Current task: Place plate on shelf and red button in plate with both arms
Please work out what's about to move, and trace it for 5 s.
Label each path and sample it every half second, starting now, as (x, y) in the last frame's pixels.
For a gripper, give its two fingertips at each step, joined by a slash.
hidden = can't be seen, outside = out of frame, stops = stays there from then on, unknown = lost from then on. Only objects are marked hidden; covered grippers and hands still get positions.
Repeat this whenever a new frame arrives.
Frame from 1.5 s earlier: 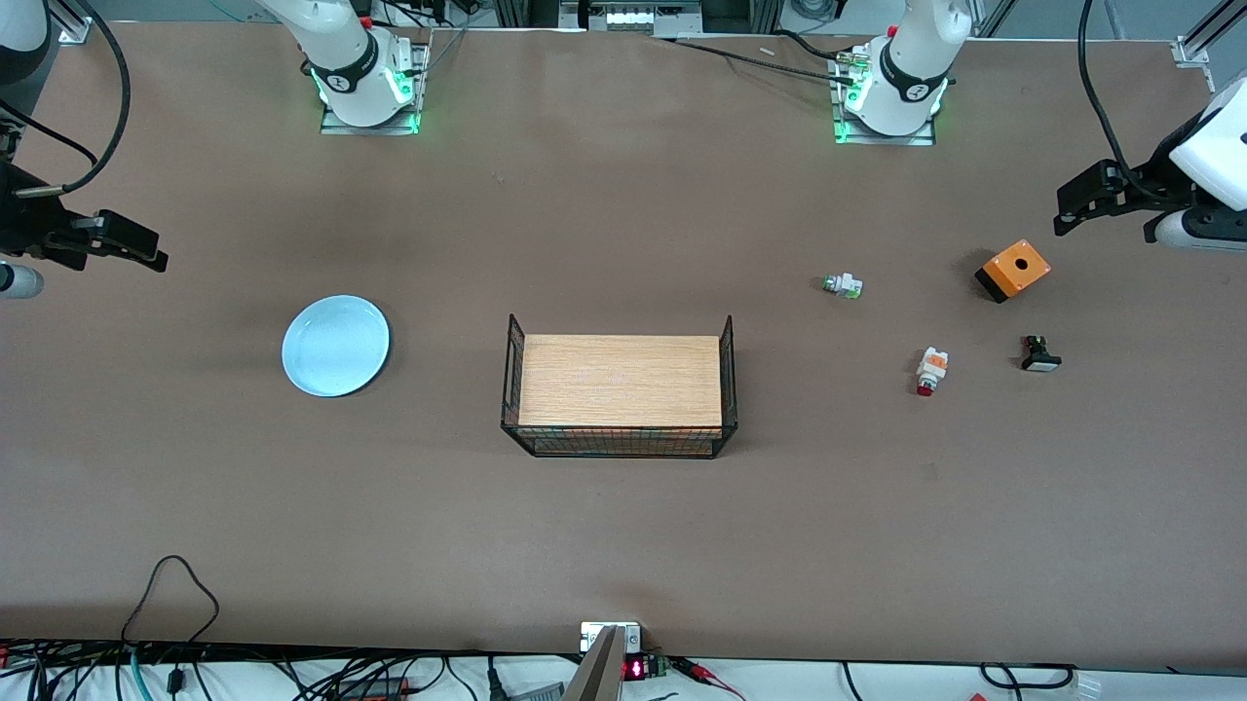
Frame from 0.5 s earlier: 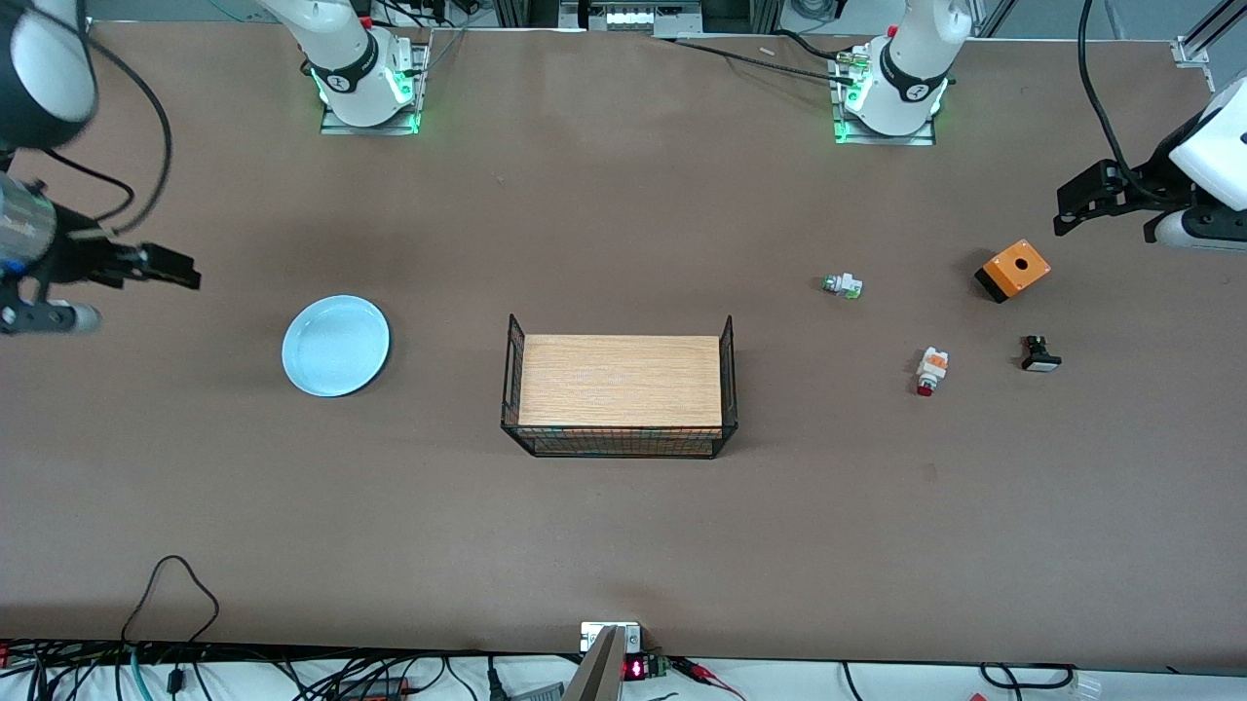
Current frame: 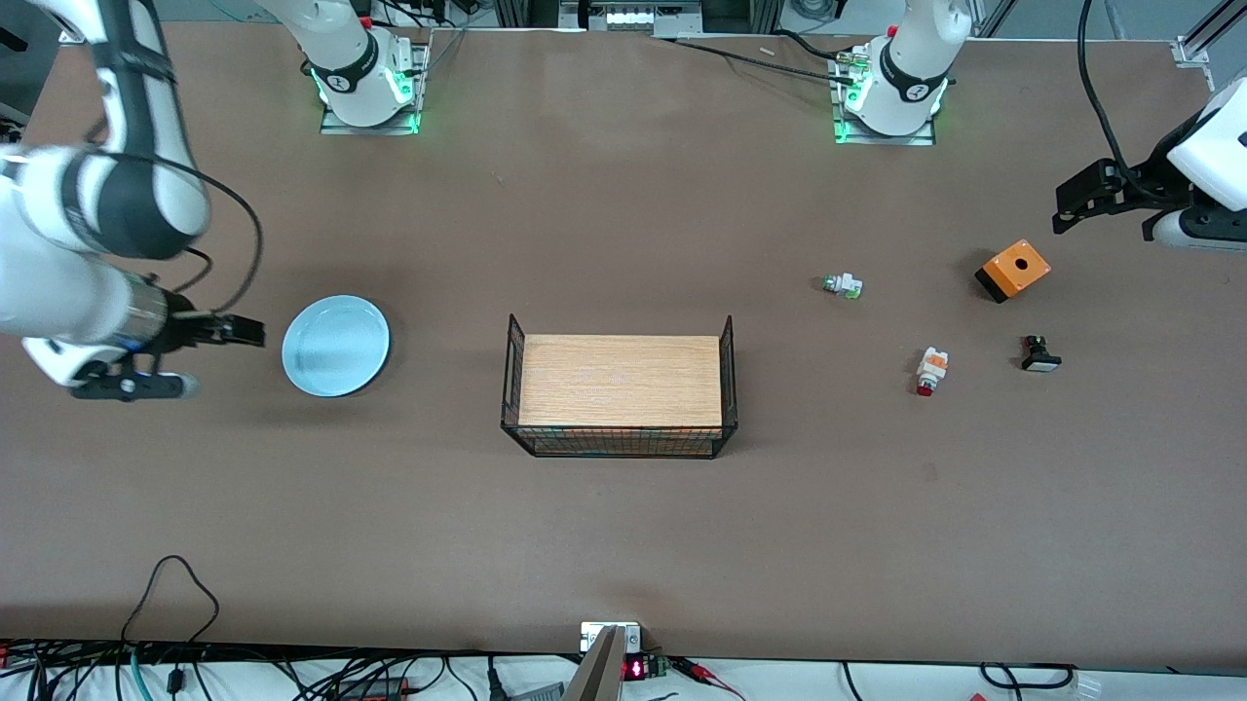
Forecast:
light blue plate: (335, 345) (335, 345) (335, 345) (333, 340) (328, 327) (331, 309) (371, 293) (452, 299) (538, 320) (578, 339) (595, 357)
robot's left gripper: (1057, 226)/(1139, 233) (1056, 224)/(1138, 231) (1055, 224)/(1137, 231) (1051, 226)/(1133, 233) (1051, 226)/(1132, 234) (1050, 226)/(1132, 234) (1050, 226)/(1132, 234) (1051, 228)/(1132, 235) (1047, 233)/(1128, 240) (1002, 278)/(1070, 288) (960, 342)/(1016, 368)
robot's right gripper: (197, 340)/(259, 340) (248, 348)/(300, 350) (260, 342)/(300, 344) (282, 340)/(289, 339) (272, 325)/(277, 325) (256, 299)/(260, 299) (297, 275)/(302, 276) (405, 249)/(409, 251) (508, 270)/(512, 273) (533, 299)/(536, 302) (546, 320)/(549, 322)

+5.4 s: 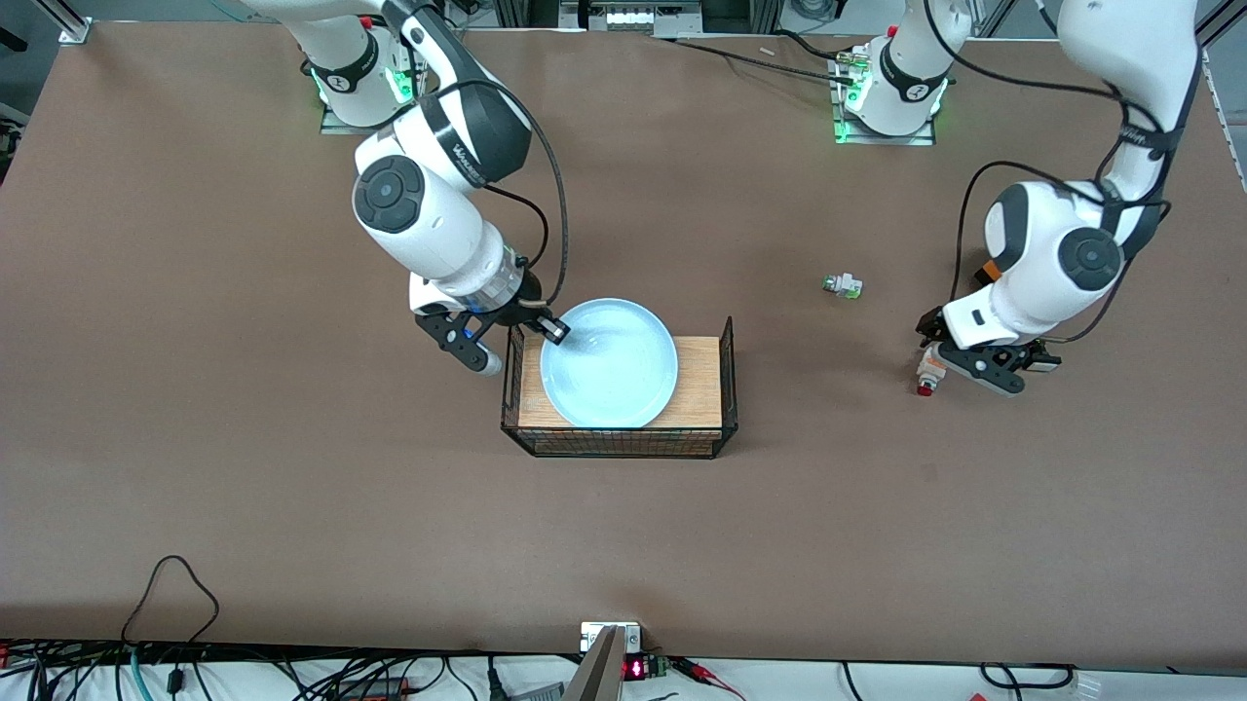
red button with white and orange body: (931, 370) (931, 370) (931, 370) (933, 367) hidden hidden hidden (618, 343) (613, 351) stops
robot's left gripper: (924, 344)/(973, 370) (912, 358)/(958, 384) (913, 363)/(944, 384) (921, 369)/(940, 382) (947, 321)/(968, 336) (891, 279)/(917, 291) (707, 273)/(735, 279) (607, 333)/(633, 338) (594, 344)/(622, 350) (634, 331)/(696, 341) (765, 261)/(836, 269)
robot's right gripper: (554, 335)/(556, 336) (561, 339)/(562, 340) (537, 361)/(547, 368) (521, 347)/(561, 376) (505, 322)/(550, 354) (391, 301)/(450, 324) (193, 312)/(263, 317) (111, 273)/(185, 275) (107, 247)/(182, 249) (108, 240)/(183, 241) (101, 236)/(178, 237)

